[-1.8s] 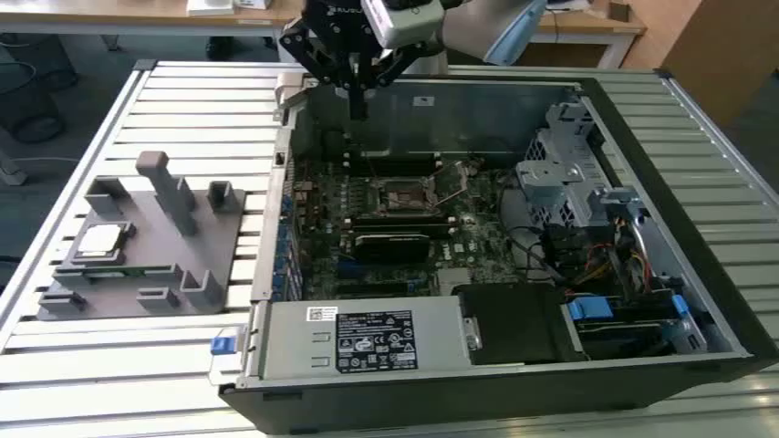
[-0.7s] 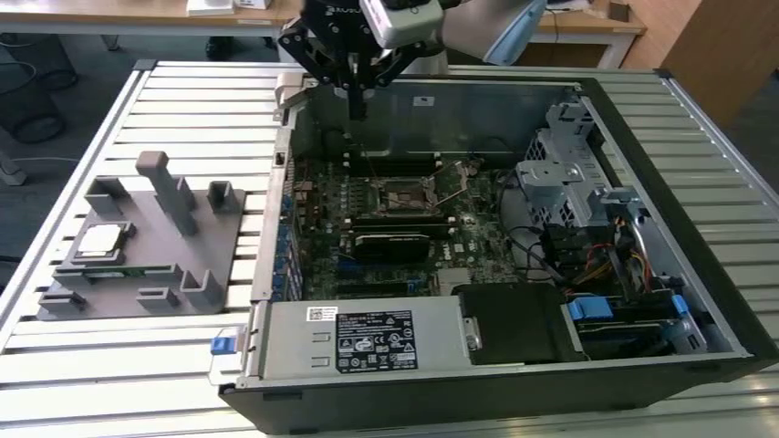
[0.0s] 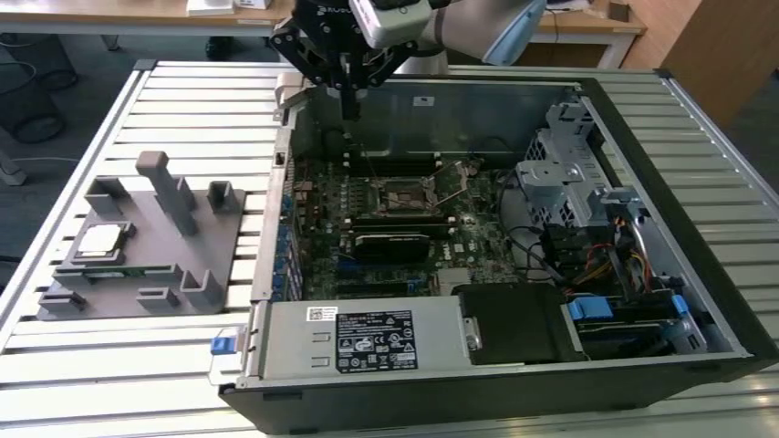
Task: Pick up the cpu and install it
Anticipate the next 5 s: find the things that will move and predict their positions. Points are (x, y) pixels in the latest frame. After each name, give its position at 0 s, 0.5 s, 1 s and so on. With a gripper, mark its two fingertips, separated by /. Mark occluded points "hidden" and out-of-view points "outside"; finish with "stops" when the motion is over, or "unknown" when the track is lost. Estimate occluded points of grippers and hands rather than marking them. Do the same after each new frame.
gripper: (351, 125)/(351, 125) (348, 125)/(347, 125) (346, 125)/(345, 125) (344, 125)/(343, 125) (340, 125)/(340, 125) (339, 125)/(338, 125) (335, 125)/(335, 125) (333, 126)/(332, 126) (329, 126)/(328, 126) (325, 126)/(324, 126) (320, 126)/(320, 126)

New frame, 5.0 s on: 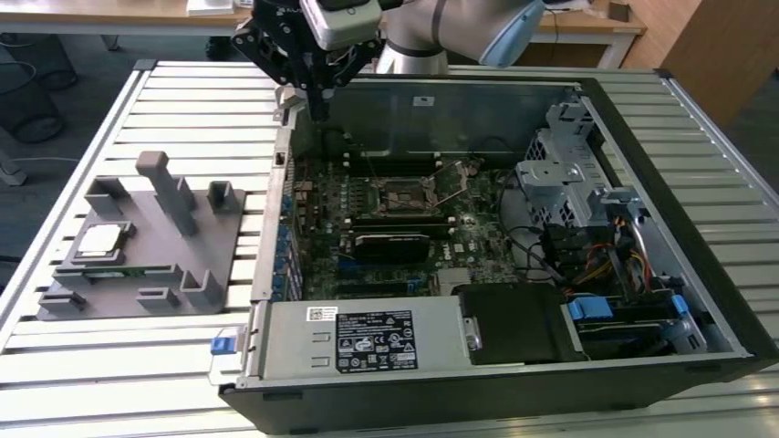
gripper: (320, 126)/(320, 126) (316, 126)/(315, 126) (308, 127)/(308, 127) (301, 127)/(301, 127) (296, 127)/(296, 127) (291, 127)/(290, 127) (285, 128)/(284, 128) (278, 128)/(278, 128) (274, 129)/(273, 129) (269, 129)/(268, 129) (263, 130)/(263, 130)

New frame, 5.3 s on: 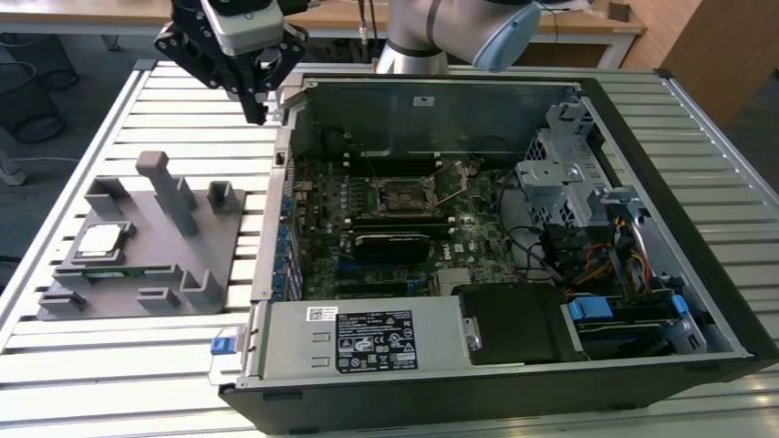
gripper: (260, 130)/(260, 130) (256, 130)/(255, 130) (251, 131)/(250, 131) (246, 131)/(245, 131) (240, 131)/(239, 131) (233, 132)/(232, 132) (227, 132)/(226, 132) (221, 132)/(220, 132) (215, 133)/(214, 133) (209, 133)/(208, 133) (202, 133)/(202, 133)

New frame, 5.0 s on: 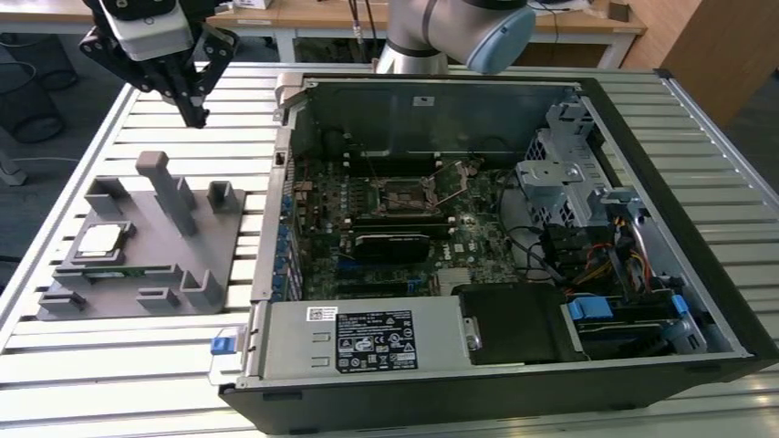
gripper: (202, 133)/(202, 133) (196, 134)/(195, 134) (190, 134)/(189, 134) (183, 134)/(183, 134) (174, 135)/(174, 135) (168, 135)/(167, 135) (164, 135)/(163, 135) (160, 136)/(159, 136) (155, 136)/(155, 136) (151, 137)/(150, 137) (146, 137)/(145, 137)

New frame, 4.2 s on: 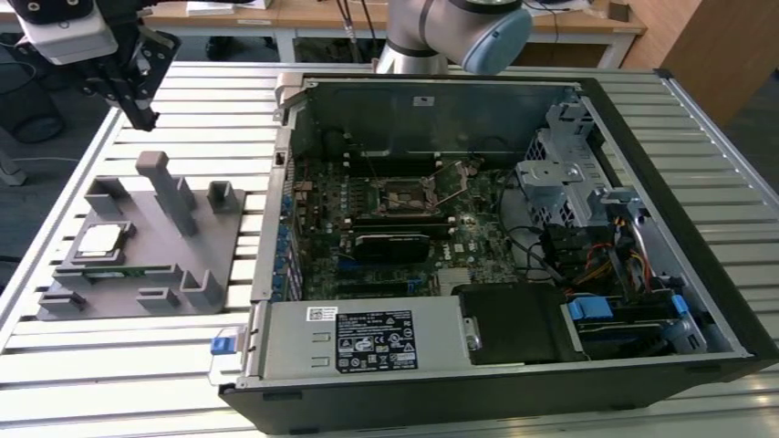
gripper: (153, 136)/(153, 136) (149, 137)/(148, 137) (144, 138)/(143, 138) (139, 138)/(138, 138) (131, 139)/(131, 139) (122, 140)/(121, 140) (110, 141)/(109, 141) (97, 144)/(97, 144) (85, 148)/(84, 147) (74, 150)/(74, 150) (65, 152)/(64, 152)

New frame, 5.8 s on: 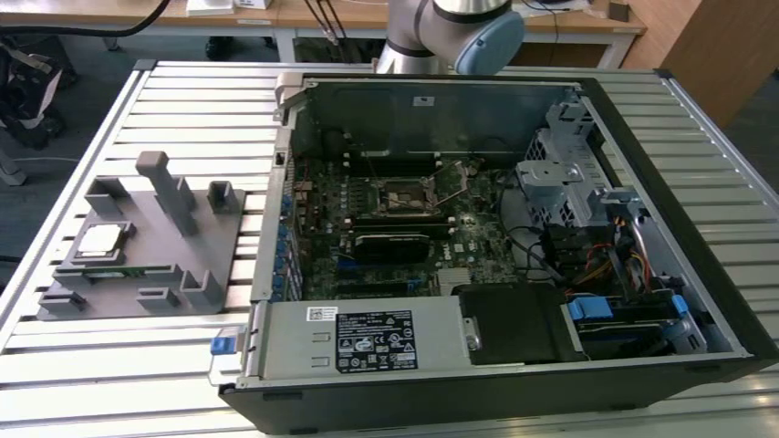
gripper: (48, 154)/(47, 154) (39, 155)/(39, 155) (34, 156)/(34, 156) (31, 156)/(31, 156) (31, 158)/(30, 158) (31, 163)/(30, 163) (33, 167)/(32, 167) (35, 170)/(35, 170) (37, 172)/(37, 172) stops

